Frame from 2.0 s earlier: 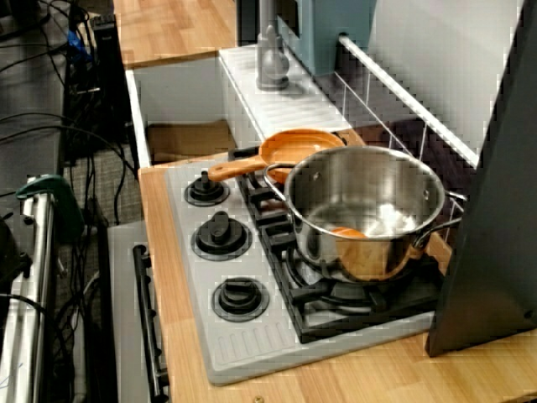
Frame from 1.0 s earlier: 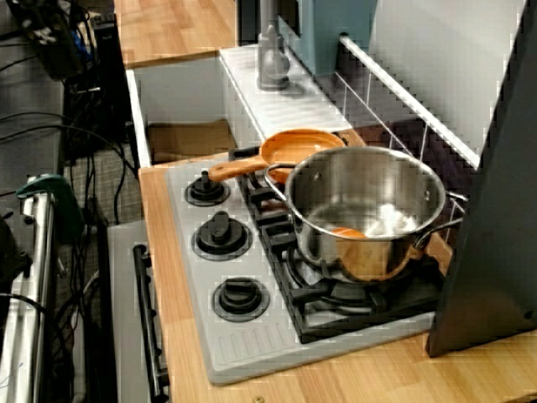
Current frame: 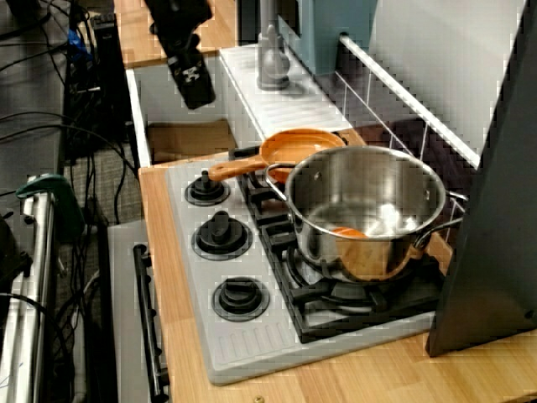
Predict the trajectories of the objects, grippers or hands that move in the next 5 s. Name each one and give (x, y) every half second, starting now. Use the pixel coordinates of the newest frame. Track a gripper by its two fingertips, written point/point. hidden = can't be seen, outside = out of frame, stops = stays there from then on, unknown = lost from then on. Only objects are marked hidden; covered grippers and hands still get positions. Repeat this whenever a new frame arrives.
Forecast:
orange frying pan: (290, 157) (290, 157) (290, 157) (290, 157) (290, 157) (290, 157) (290, 157) (282, 154) (265, 139) (261, 98) (268, 75)
black robot gripper: (202, 105)/(190, 86) (210, 111)/(198, 91) (235, 143)/(221, 120) (250, 174)/(235, 149) (244, 186)/(231, 161) (239, 195)/(229, 171) (238, 192)/(232, 175) (230, 187)/(226, 176) (208, 166)/(205, 156) (202, 130)/(198, 121) (208, 117)/(204, 108)

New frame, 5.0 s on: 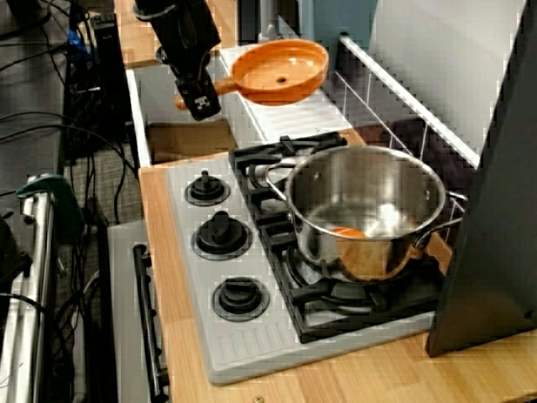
orange frying pan: (268, 75) (276, 53) (281, 44) (286, 41) (293, 54) (292, 52) (292, 51) (290, 55) (284, 61) (279, 67) (277, 72)
black robot gripper: (208, 117)/(204, 108) (217, 107)/(213, 100) (222, 106)/(221, 98) (223, 109)/(224, 101) (224, 127)/(229, 116) (222, 126)/(227, 114) (222, 126)/(227, 114) (223, 122)/(226, 111) (221, 116)/(223, 106) (219, 110)/(219, 102) (219, 107)/(216, 99)

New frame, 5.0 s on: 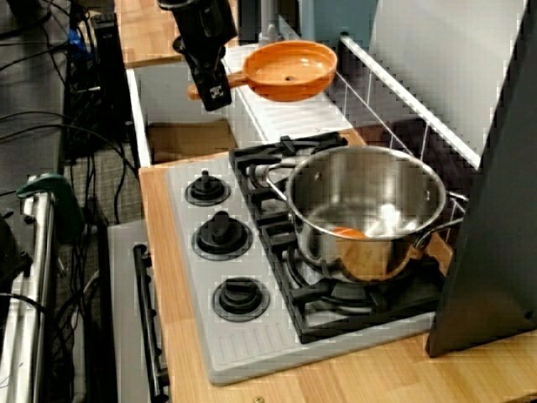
orange frying pan: (277, 72) (279, 85) (290, 96) (298, 104) (304, 123) (311, 123) (311, 123) (308, 120) (309, 114) (309, 105) (308, 99)
black robot gripper: (219, 107)/(216, 99) (215, 119)/(213, 110) (214, 131)/(215, 121) (210, 131)/(215, 123) (209, 138)/(215, 131) (217, 126)/(222, 122) (216, 118)/(222, 115) (214, 111)/(220, 109) (215, 99)/(221, 99) (215, 84)/(223, 86) (213, 73)/(223, 76)

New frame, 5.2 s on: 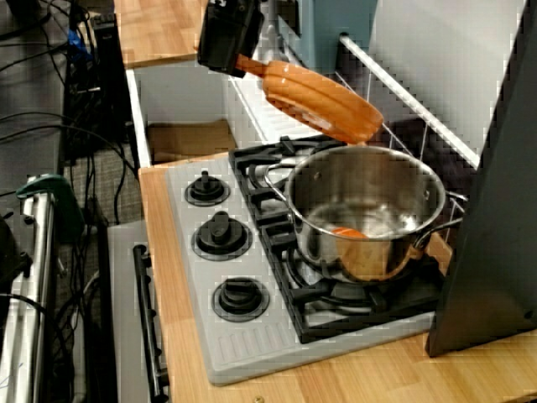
orange frying pan: (307, 97) (316, 90) (315, 55) (296, 62) (281, 78) (273, 107) (275, 129) (276, 142) (274, 154) stops
black robot gripper: (212, 69)/(222, 73) (227, 77)/(233, 76) (231, 66)/(232, 60) (227, 86)/(226, 78) (223, 109)/(220, 100) (218, 138)/(215, 129) (221, 159)/(218, 149) (222, 171)/(219, 162) (217, 181)/(213, 168) (214, 183)/(208, 163) (218, 161)/(209, 139)

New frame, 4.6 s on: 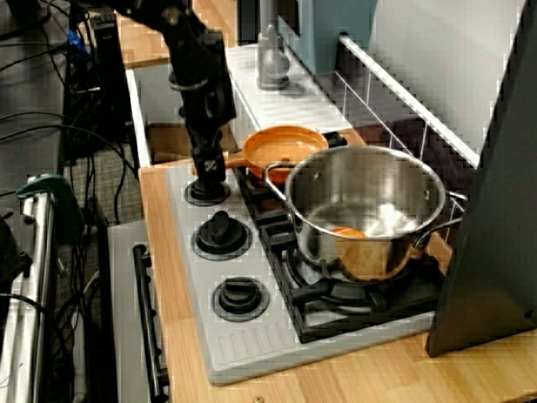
steel pot with two handles: (364, 212) (364, 212) (364, 212) (364, 212) (364, 212) (364, 212) (364, 212) (364, 212) (357, 213) (338, 213) (319, 213)
orange toy salmon sushi: (347, 240) (347, 240) (347, 240) (347, 240) (347, 240) (347, 240) (347, 240) (347, 240) (339, 240) (320, 240) (301, 240)
black robot gripper: (213, 184)/(207, 162) (219, 156)/(210, 134) (225, 127)/(212, 105) (249, 118)/(232, 96) (286, 132)/(263, 109) (319, 153)/(293, 130) (337, 169)/(310, 144) (348, 182)/(325, 160) (338, 184)/(329, 172) (318, 183)/(309, 171) (297, 183)/(290, 171)

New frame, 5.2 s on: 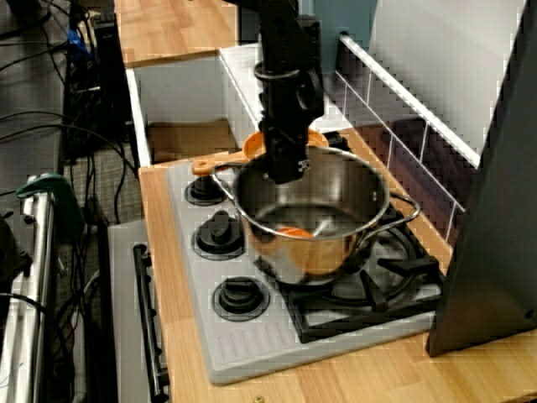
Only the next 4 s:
steel pot with two handles: (311, 213) (303, 213) (296, 209) stops
orange toy salmon sushi: (294, 240) (286, 239) (280, 235) stops
black robot gripper: (289, 182)/(282, 170) (289, 179)/(276, 162) (296, 171)/(272, 146) (297, 159)/(273, 136) (292, 135)/(268, 114) (271, 108)/(248, 91) (260, 95)/(237, 81) (266, 115)/(243, 99) (276, 135)/(253, 118)

